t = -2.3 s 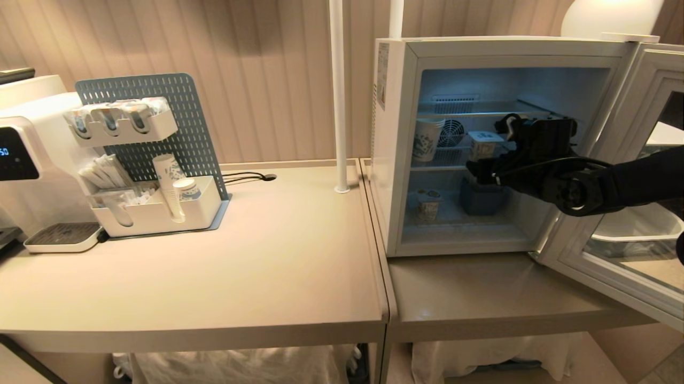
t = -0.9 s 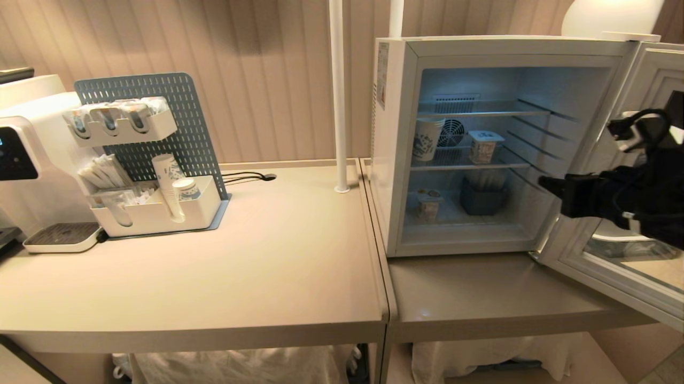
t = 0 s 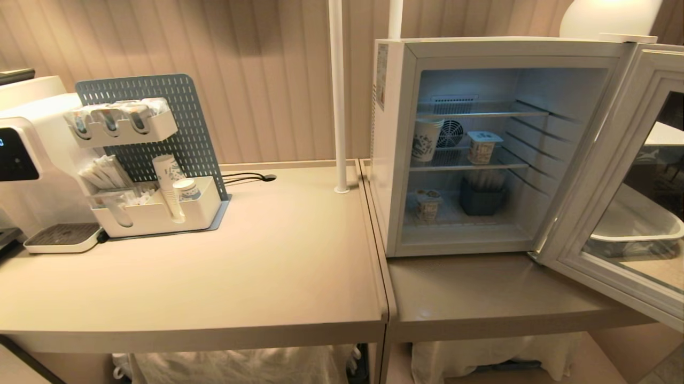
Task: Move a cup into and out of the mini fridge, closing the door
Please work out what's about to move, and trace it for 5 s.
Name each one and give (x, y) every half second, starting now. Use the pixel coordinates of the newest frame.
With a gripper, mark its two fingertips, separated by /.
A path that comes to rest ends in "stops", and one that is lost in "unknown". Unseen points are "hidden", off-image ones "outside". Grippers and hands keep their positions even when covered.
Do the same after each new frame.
mini fridge door with glass window: (644, 181) (644, 181) (644, 181) (635, 176) (616, 171) (592, 172) (569, 175) (539, 176) (531, 176) (527, 176) (524, 176)
robot's right gripper: outside outside outside outside outside outside outside outside outside outside (619, 156)/(619, 156)

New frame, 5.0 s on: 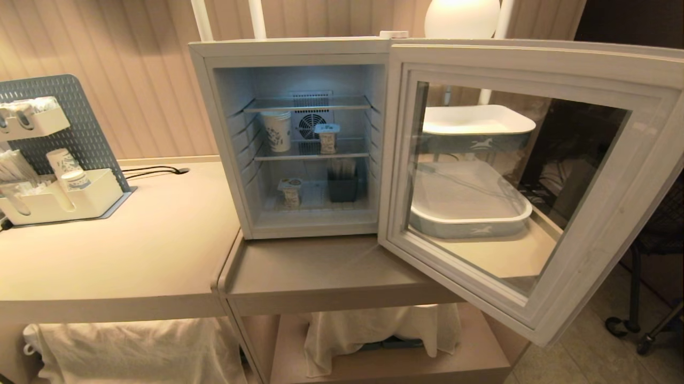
mini fridge door with glass window: (524, 176) (523, 178) (494, 192) (410, 198) (295, 170) (297, 160) (299, 151) stops
robot's right gripper: (619, 156)/(619, 156) (572, 180)/(572, 181) (496, 204)/(496, 204) (422, 183)/(423, 183) (384, 165)/(385, 165) (364, 154)/(365, 154) (363, 159)/(364, 159) (428, 125)/(430, 125) outside outside outside

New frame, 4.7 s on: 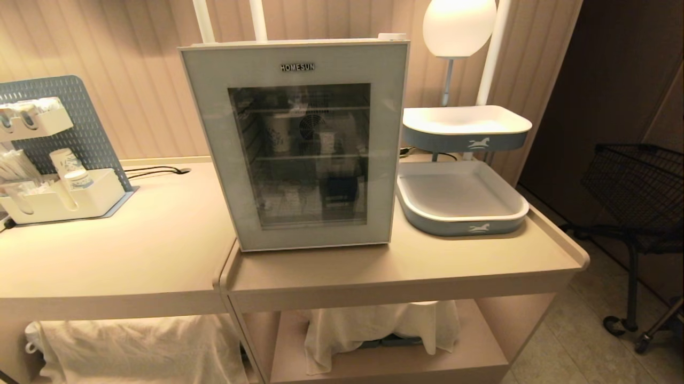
mini fridge door with glass window: (299, 146) (299, 146) (303, 146) (330, 146) (356, 145) (368, 145) (370, 153) (372, 158) stops
robot's left gripper: outside outside outside outside outside outside outside outside outside outside (181, 155)/(192, 145)

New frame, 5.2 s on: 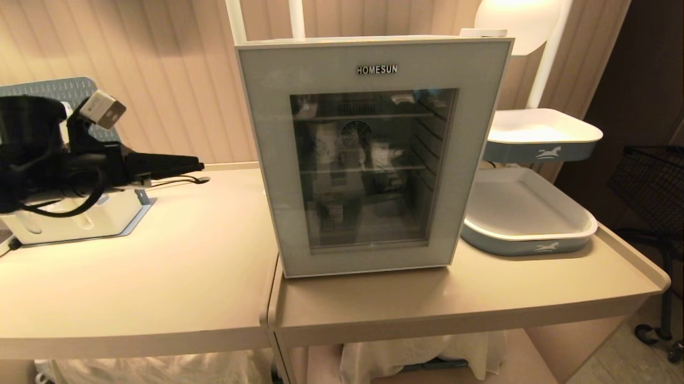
mini fridge door with glass window: (373, 158) (373, 158) (373, 158) (373, 158) (375, 161) (370, 175) (393, 208) (510, 231) (548, 226) stops
robot's left gripper: (202, 162)/(197, 156) (244, 178)/(243, 185) (264, 185)/(266, 195) (276, 189)/(278, 199) (274, 198)/(274, 207) (267, 211)/(255, 235) (273, 301)/outside (208, 249)/(227, 264) (175, 264)/(164, 291) (213, 282)/(198, 326) (245, 276)/(242, 319)

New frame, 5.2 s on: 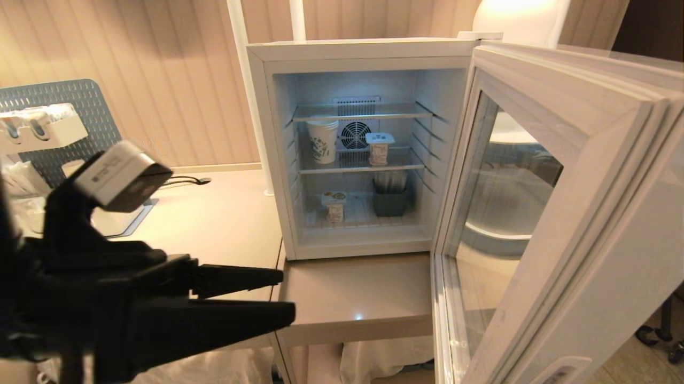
mini fridge door with glass window: (552, 226) (562, 223) (573, 220) stops
robot's left gripper: (285, 267)/(300, 299) (385, 256)/(433, 280) (547, 337)/outside (480, 302)/(586, 362) (302, 234)/(340, 236) (38, 207)/(41, 206) outside outside outside outside outside

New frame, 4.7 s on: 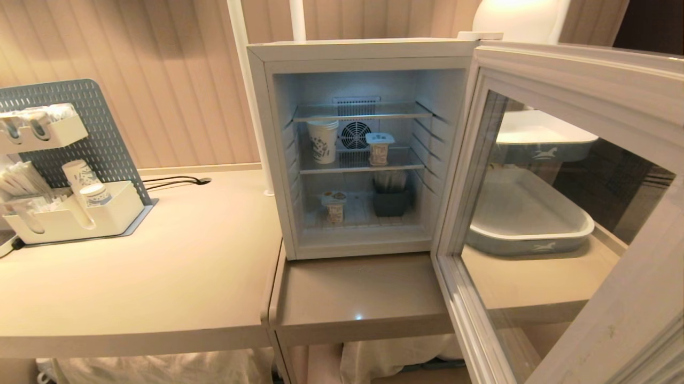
mini fridge door with glass window: (577, 219) (572, 214) (532, 197) (535, 197) (541, 190) (550, 182) (559, 173) (590, 168) (608, 167) (629, 174) (653, 188)

